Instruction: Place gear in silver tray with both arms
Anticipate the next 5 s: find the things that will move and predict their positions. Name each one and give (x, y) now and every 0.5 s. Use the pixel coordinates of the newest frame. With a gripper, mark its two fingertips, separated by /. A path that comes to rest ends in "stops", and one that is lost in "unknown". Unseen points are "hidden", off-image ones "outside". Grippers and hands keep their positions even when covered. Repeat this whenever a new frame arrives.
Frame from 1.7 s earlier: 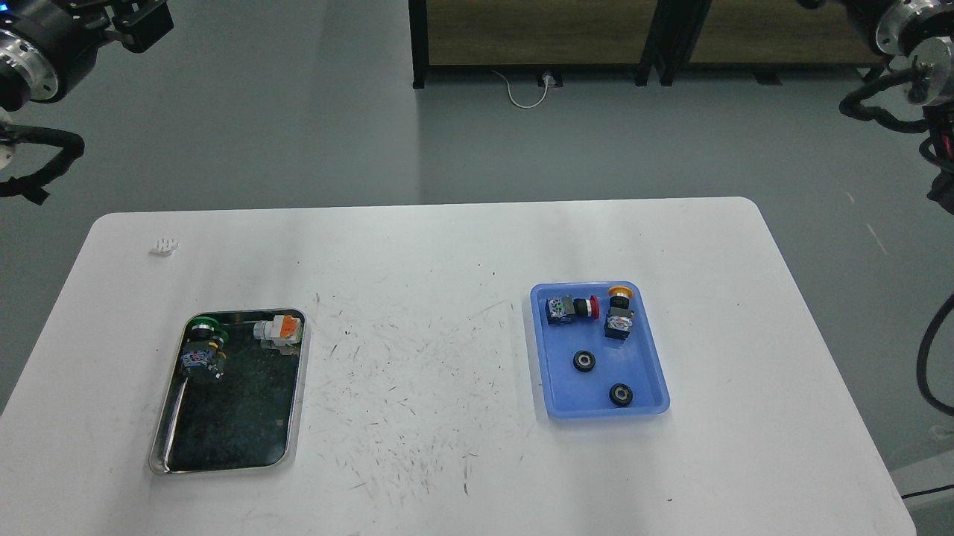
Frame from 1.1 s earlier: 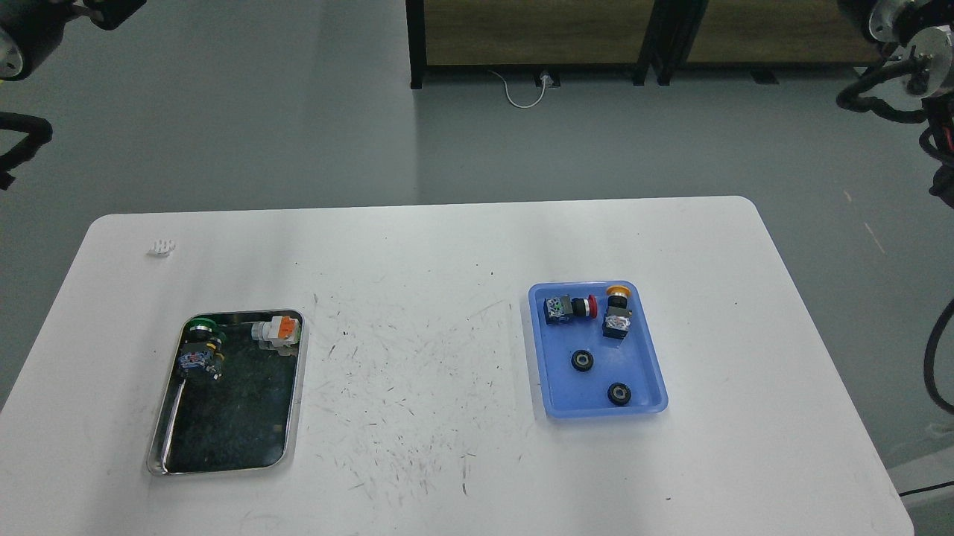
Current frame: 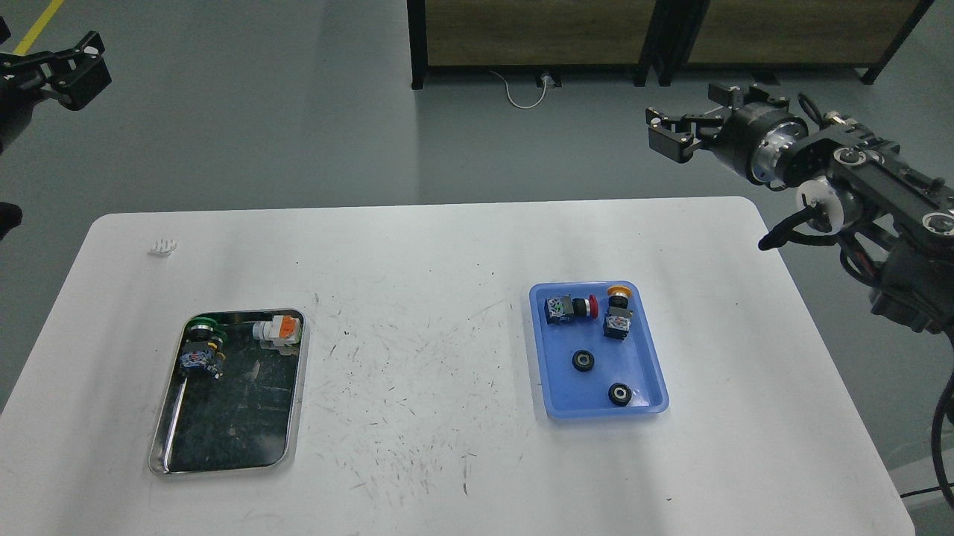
robot's left gripper: (44, 6)/(72, 81) (21, 24)/(49, 97) (16, 30)/(44, 103) outside/(19, 105) outside/(17, 104) outside/(15, 103) outside/(12, 104) outside/(11, 104) outside/(7, 105) stops
robot's right gripper: (690, 62)/(689, 124) (613, 188)/(631, 239) (602, 286)/(633, 329) (593, 315)/(625, 356) (587, 317)/(618, 355) (572, 319)/(602, 357) (579, 321)/(609, 358) (575, 319)/(602, 354) (572, 325)/(594, 355) (577, 334)/(592, 354) (589, 340)/(597, 351)

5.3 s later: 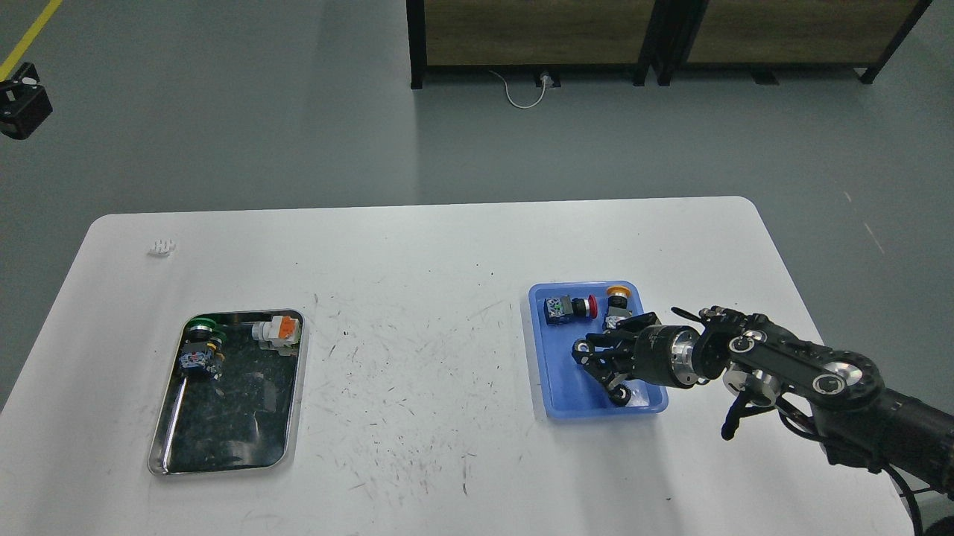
small black gear: (581, 350) (504, 331) (430, 387) (405, 385) (400, 375) stops
robot's left gripper: outside/(3, 110) outside/(4, 110) outside/(2, 114) outside (36, 37)/(55, 108) (338, 165)/(323, 214) (425, 324)/(404, 365) (435, 355)/(415, 395) (414, 346)/(393, 384) (423, 357)/(400, 394) (414, 350)/(397, 384)
robot's right gripper: (585, 322)/(591, 333) (498, 310)/(506, 321) (420, 370)/(431, 380) (394, 341)/(429, 374) (477, 203)/(499, 250) (736, 90)/(739, 149) (810, 98)/(809, 159) (811, 102)/(811, 162) (825, 95)/(823, 156) (826, 95)/(825, 156) (821, 105)/(820, 165)

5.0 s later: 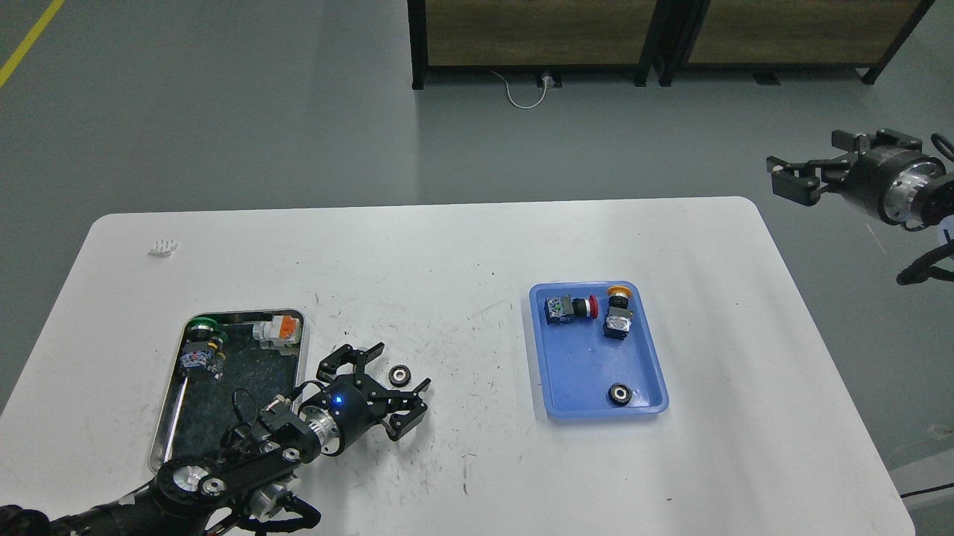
small black gear: (400, 375) (400, 375) (407, 381) (318, 298) (271, 385) (242, 419) stops
robot's left gripper: (415, 352)/(397, 386) (414, 362)/(404, 381) (417, 369)/(412, 378) (324, 293)/(321, 304) (278, 386)/(273, 397) (253, 406)/(244, 428) (222, 361)/(211, 412) (132, 286)/(132, 341) (96, 269)/(96, 326) (82, 268)/(83, 325) (75, 268)/(76, 325)
robot's right gripper: (821, 106)/(820, 166) (819, 107)/(819, 167) (819, 107)/(818, 167) (815, 107)/(814, 167) (798, 109)/(797, 168) (792, 111)/(791, 170) (713, 160)/(723, 214) (645, 260)/(666, 311) (610, 320)/(639, 369) (607, 345)/(633, 385) (613, 360)/(634, 393)

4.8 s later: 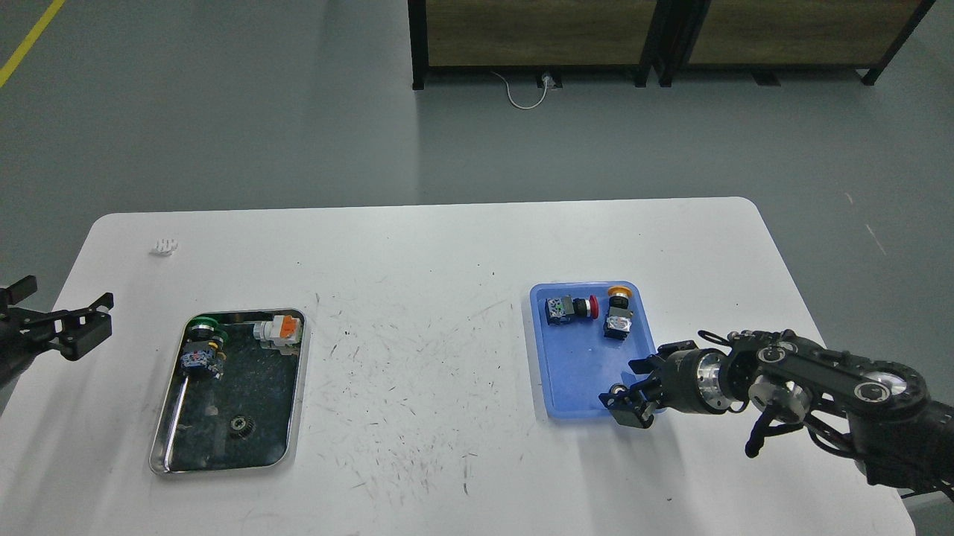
small black gear: (620, 395) (620, 395) (620, 395) (556, 399) (492, 404) (427, 409) stops
robot's left gripper: (77, 268)/(77, 324) (75, 268)/(75, 325) (72, 267)/(72, 324) (71, 259)/(72, 316) (64, 245)/(65, 303) (57, 242)/(57, 300) (71, 235)/(73, 293) (192, 175)/(192, 232) (375, 294)/(359, 338) (411, 367)/(392, 406) (430, 387)/(408, 423)
robot's right gripper: (612, 350)/(636, 386) (614, 363)/(630, 389) (615, 364)/(624, 378) (614, 333)/(619, 345) (496, 324)/(503, 335) (408, 366)/(442, 399) (429, 280)/(458, 323) (640, 129)/(648, 186) (800, 101)/(795, 164) (798, 114)/(792, 176) (802, 114)/(797, 175)

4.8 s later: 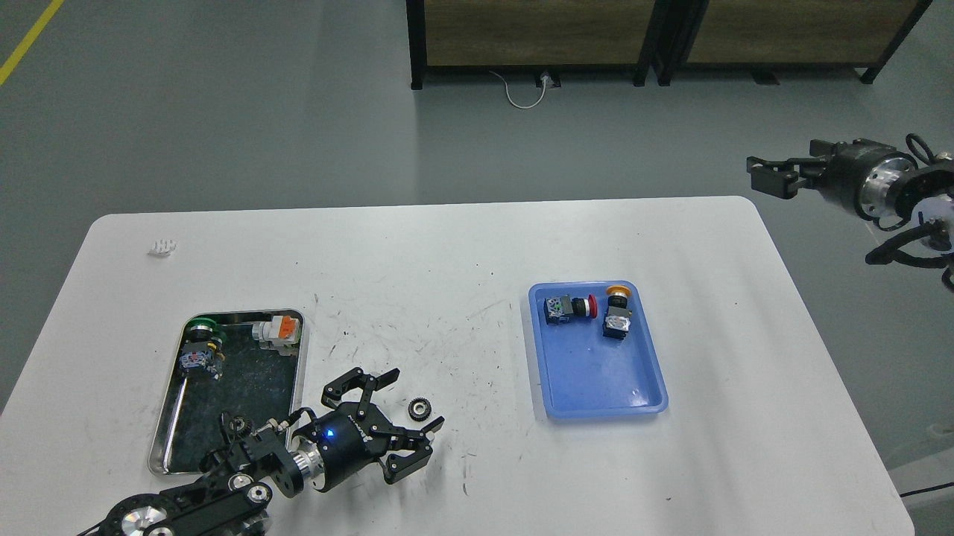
small black gear: (420, 409) (420, 409) (420, 409) (386, 395) (328, 371) (280, 361) (268, 386) stops
robot's left gripper: (431, 380)/(411, 418) (436, 391)/(413, 425) (436, 392)/(420, 419) (433, 403)/(427, 412) (375, 343)/(371, 353) (286, 360)/(281, 373) (259, 345)/(250, 389) (199, 216)/(209, 270) (206, 24)/(214, 95) outside outside
robot's right gripper: (801, 114)/(795, 175) (801, 114)/(795, 176) (802, 116)/(796, 178) (802, 116)/(797, 177) (804, 117)/(798, 178) (801, 117)/(795, 178) (805, 120)/(798, 182) (840, 89)/(822, 154) (923, 20)/(884, 91) outside/(841, 25) outside

